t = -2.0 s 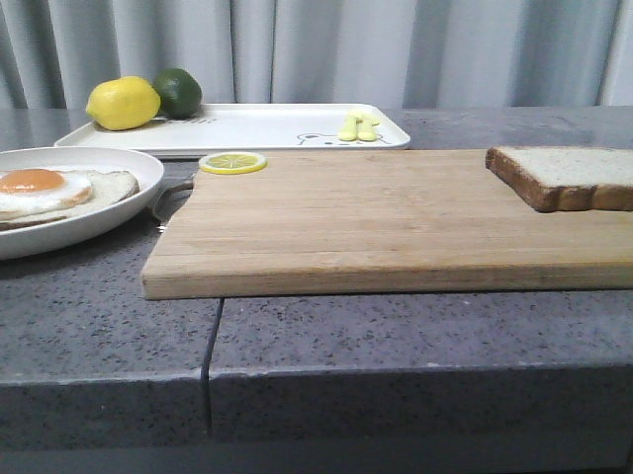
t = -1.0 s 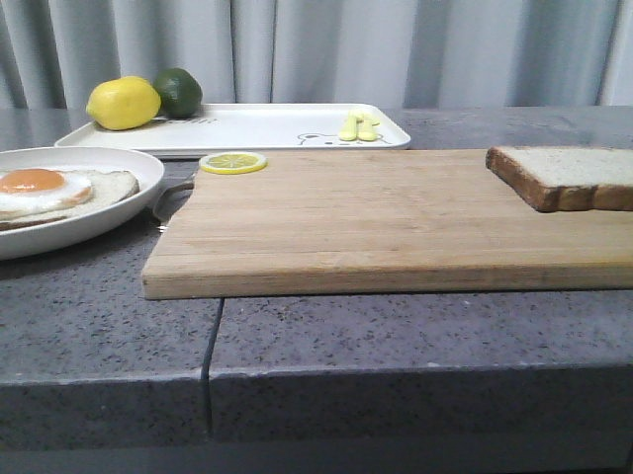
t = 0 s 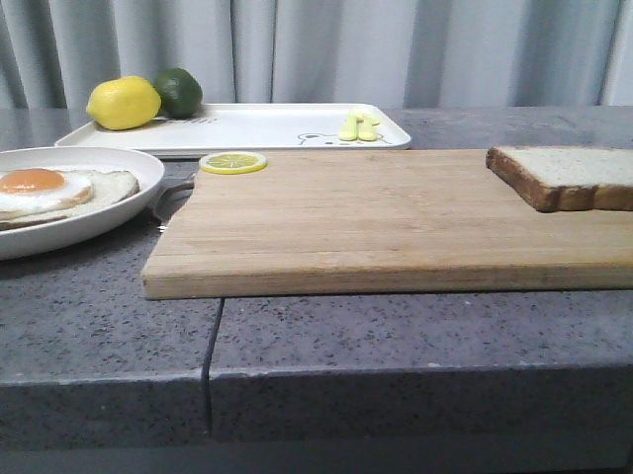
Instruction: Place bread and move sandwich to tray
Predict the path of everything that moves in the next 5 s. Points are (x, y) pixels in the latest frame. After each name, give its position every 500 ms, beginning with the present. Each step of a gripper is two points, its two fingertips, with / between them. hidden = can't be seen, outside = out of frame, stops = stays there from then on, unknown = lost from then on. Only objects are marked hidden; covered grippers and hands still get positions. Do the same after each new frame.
bread slice with brown crust: (578, 178) (569, 137) (559, 96) (460, 47) (300, 7) (146, 34) (56, 85) (40, 125) (45, 148) (53, 153) (62, 157)
robot's right gripper: outside outside outside outside outside outside (135, 56)/(146, 67) (109, 87)/(120, 98) (120, 124)/(131, 134) (120, 123)/(135, 135) (102, 109)/(153, 148)

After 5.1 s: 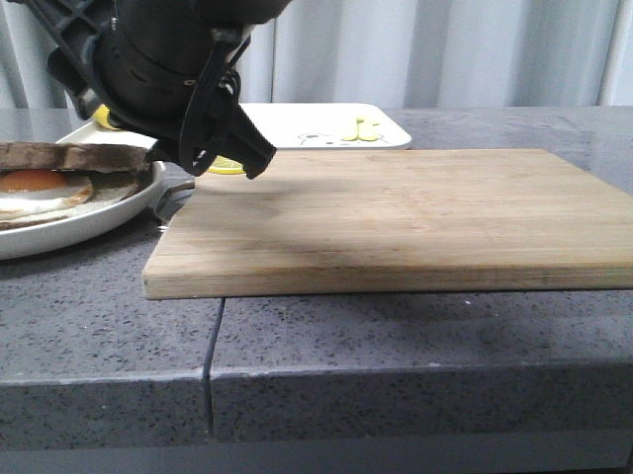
robot's right gripper: (106, 109)/(158, 148) outside outside outside stops

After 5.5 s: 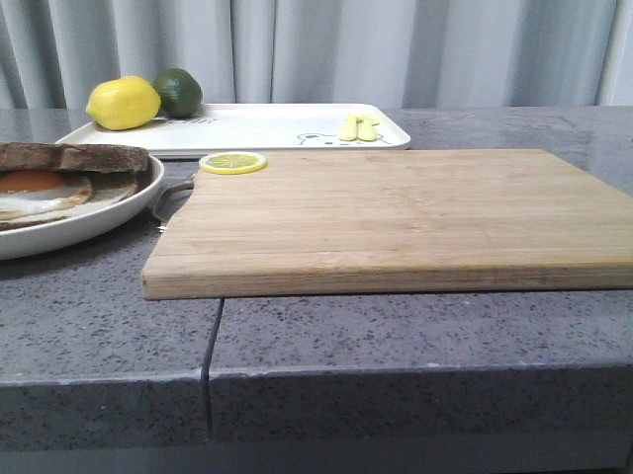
bread slice with brown crust: (63, 158) (63, 158) (63, 158) (63, 158) (63, 158) (59, 154) (57, 131) (67, 86) (82, 32) (133, 4) (201, 10)
round white plate: (57, 202) (57, 202) (57, 202) (57, 202) (57, 202) (54, 199) (54, 176) (66, 131) (80, 73) (127, 34) (194, 41)
bread slice with fried egg: (51, 197) (51, 197) (51, 197) (51, 197) (51, 197) (48, 193) (48, 170) (61, 124) (76, 64) (126, 25) (196, 33)
robot's left gripper: outside outside outside outside outside outside outside outside outside (60, 7)/(62, 6) (155, 12)/(157, 11)

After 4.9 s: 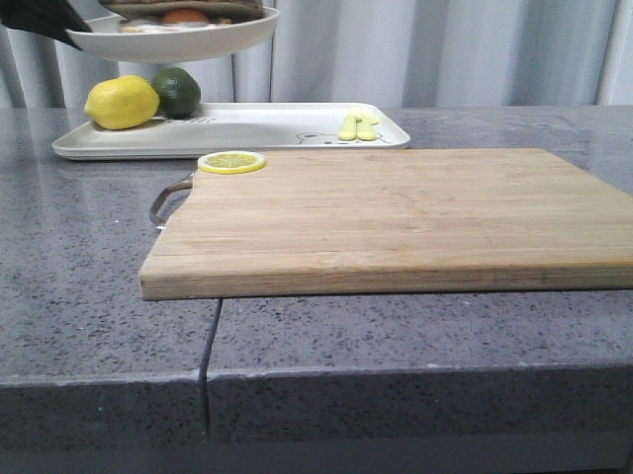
bread slice with brown crust: (181, 6) (225, 41) (240, 71) (240, 89) (242, 97) stops
round white plate: (174, 35) (218, 72) (233, 101) (233, 118) (234, 124) stops
bread slice with fried egg: (177, 26) (221, 64) (236, 93) (236, 111) (237, 118) stops
robot's left gripper: (134, 7)/(135, 5) (189, 41)/(190, 40) (203, 71)/(205, 70) (205, 99)/(206, 98) (206, 98)/(207, 97) (203, 100)/(214, 90) (195, 97)/(212, 81) (154, 23)/(175, 9) outside outside outside

